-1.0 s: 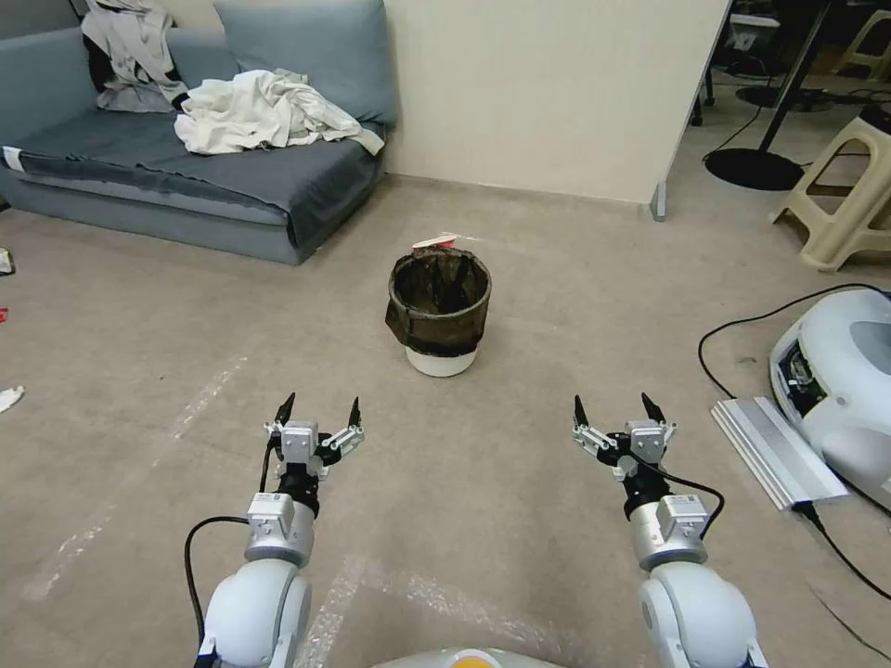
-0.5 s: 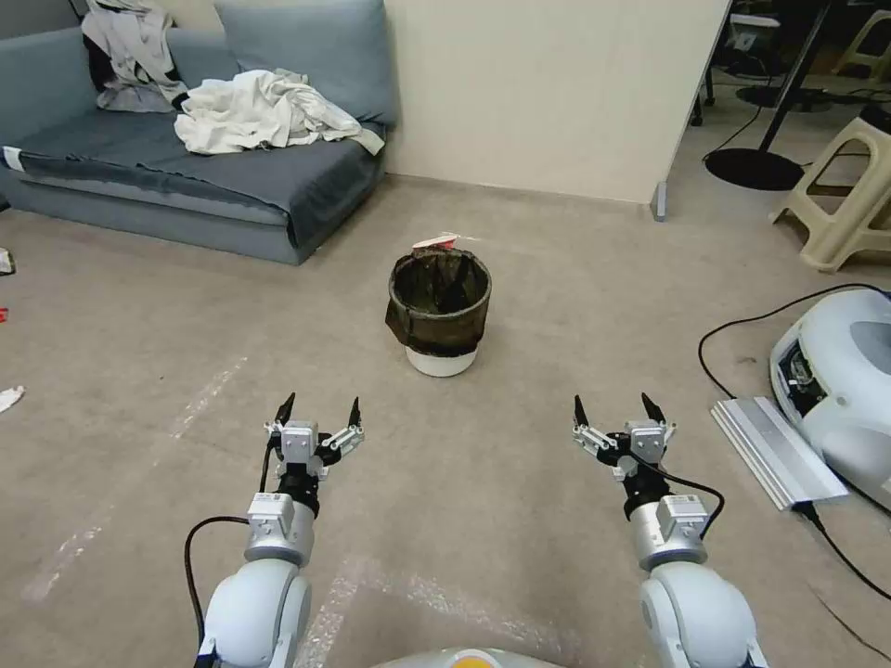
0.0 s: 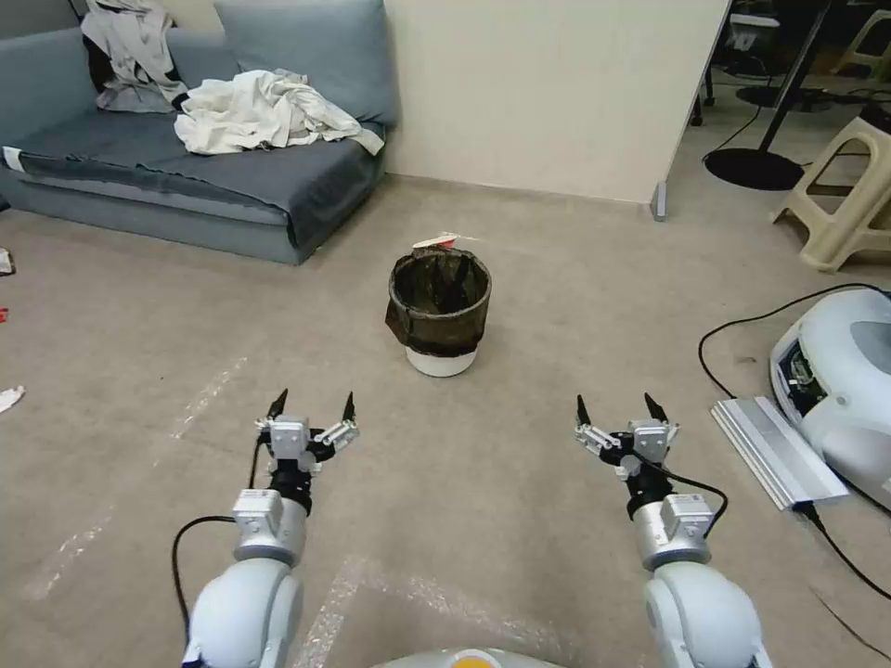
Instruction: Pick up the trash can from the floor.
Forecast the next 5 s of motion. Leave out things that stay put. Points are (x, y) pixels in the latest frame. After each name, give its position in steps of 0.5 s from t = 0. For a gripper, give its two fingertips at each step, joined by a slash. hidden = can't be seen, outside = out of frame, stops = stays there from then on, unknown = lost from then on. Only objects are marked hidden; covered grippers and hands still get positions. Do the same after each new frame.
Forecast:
trash can with black liner: (439, 312) (439, 312) (439, 312) (438, 314) (438, 328) (437, 348) (437, 398) (437, 448) (437, 468) stops
robot's left gripper: (292, 393)/(356, 395) (256, 374)/(331, 370) (250, 376)/(324, 372) (246, 377)/(321, 372) (248, 377)/(322, 372) (247, 377)/(322, 373) (246, 376)/(321, 371) (246, 376)/(321, 371) (299, 423)/(365, 420) (309, 428)/(374, 427) (332, 433)/(394, 435)
robot's right gripper: (644, 390)/(578, 392) (729, 372)/(648, 362) (731, 363)/(651, 353) (720, 359)/(643, 352) (723, 353)/(645, 347) (721, 354)/(643, 348) (723, 352)/(645, 346) (719, 346)/(641, 342) (723, 347)/(644, 343) stops

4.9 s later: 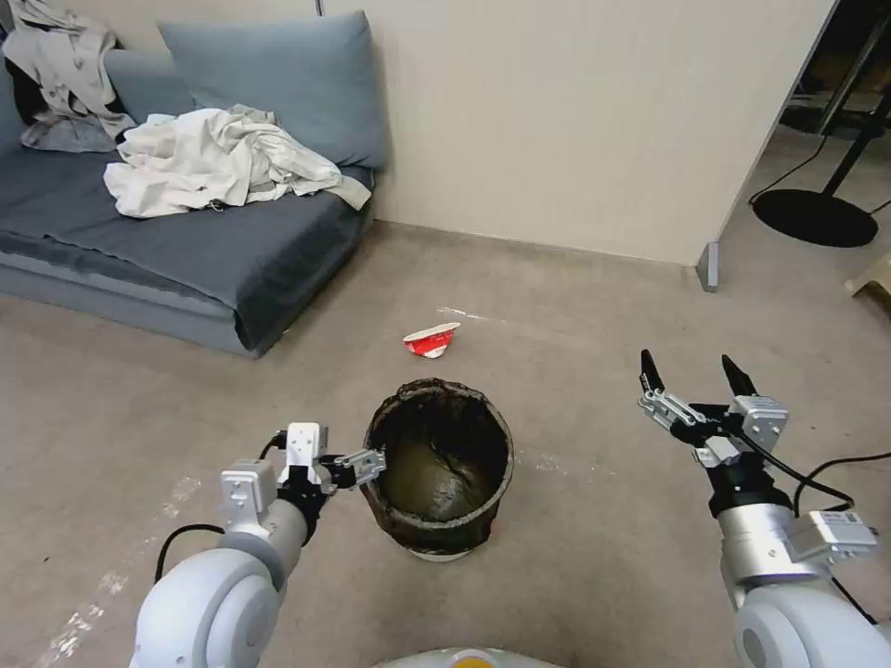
trash can with black liner: (437, 468) (437, 468) (437, 468) (437, 468) (437, 468) (435, 473) (434, 477) (431, 477) (424, 459) (415, 444) (406, 435)
robot's left gripper: (323, 431)/(386, 431) (361, 450)/(421, 457) (353, 448)/(413, 454) (352, 461)/(409, 469) (355, 466)/(410, 473) (366, 472)/(394, 476) (368, 476)/(374, 476) (364, 467)/(367, 467) (357, 443)/(359, 443) (342, 425)/(344, 425) (332, 421)/(334, 420)

